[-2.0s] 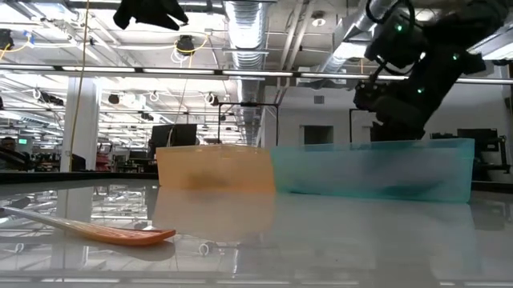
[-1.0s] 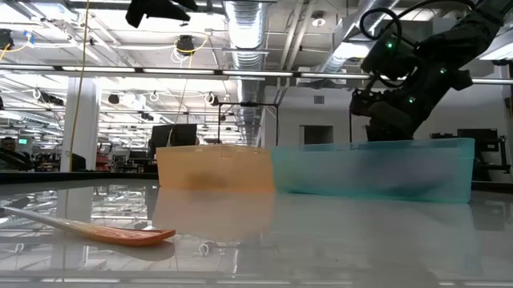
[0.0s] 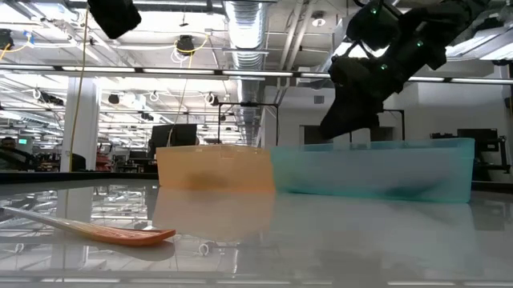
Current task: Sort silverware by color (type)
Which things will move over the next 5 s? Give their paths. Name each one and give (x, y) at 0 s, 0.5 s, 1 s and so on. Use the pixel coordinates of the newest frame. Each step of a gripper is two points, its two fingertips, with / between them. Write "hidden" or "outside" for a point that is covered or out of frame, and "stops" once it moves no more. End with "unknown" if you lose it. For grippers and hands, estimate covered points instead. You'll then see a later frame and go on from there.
orange spatula with white handle: (93, 229) (93, 229) (93, 229) (93, 229) (93, 229) (93, 229) (93, 229) (93, 229) (98, 225) (112, 198) (132, 133)
robot's left gripper: (134, 29)/(123, 12) (86, 10)/outside (41, 14)/outside outside (18, 73)/outside (58, 125)/outside (53, 160)/outside (44, 202)/outside (5, 240)/outside (34, 221)/(33, 221) (125, 66)/(125, 66)
robot's right gripper: (318, 130)/(323, 136) (288, 73)/(292, 86) (287, 55)/(291, 70) (287, 54)/(291, 70) (290, 52)/(293, 68) (295, 68)/(299, 83) (295, 67)/(299, 82) (295, 68)/(299, 82) (296, 68)/(300, 83) (295, 64)/(298, 79) (286, 24)/(288, 43)

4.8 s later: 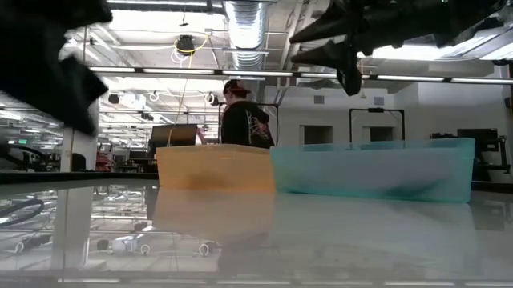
orange spatula with white handle: (132, 133) hidden hidden hidden hidden hidden hidden hidden hidden (218, 29) (236, 38)
robot's left gripper: (87, 143)/(86, 143) outside outside outside outside outside outside outside outside outside outside
robot's right gripper: (289, 42)/(292, 59) (285, 7)/(285, 27) outside/(257, 5) outside outside outside outside outside outside outside (239, 38)/(239, 38)

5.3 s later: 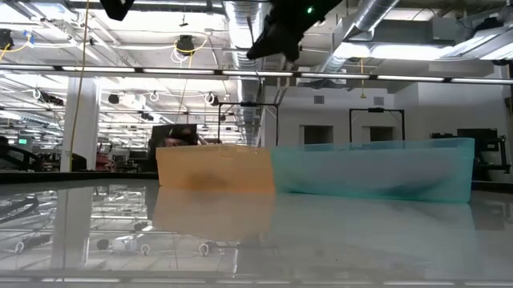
orange spatula with white handle: (254, 46) (243, 114) (232, 135) (240, 143) (238, 158) (230, 171) (224, 178) stops
robot's left gripper: outside outside outside (152, 7)/outside (152, 15)/(148, 2) (150, 19)/(147, 6) (152, 18)/(149, 6) (160, 11)/outside outside outside outside
robot's right gripper: (248, 58)/(249, 57) (233, 109)/(233, 108) (229, 136)/(228, 135) (241, 146)/(240, 145) (243, 166)/(242, 165) (238, 168)/(233, 165) (227, 143)/(224, 141) (232, 66)/(231, 67) outside outside outside

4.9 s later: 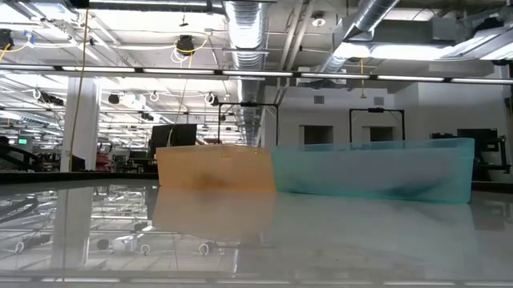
robot's left gripper: outside outside (127, 1)/outside (131, 35)/(125, 20) (133, 48)/(128, 34) (123, 50)/(114, 35) (91, 40)/(71, 24) (67, 30)/(39, 13) (63, 27)/(36, 6) stops
robot's right gripper: outside outside outside (427, 12)/(420, 21) (418, 50)/(411, 57) (417, 65)/(411, 72) (417, 68)/(411, 75) stops

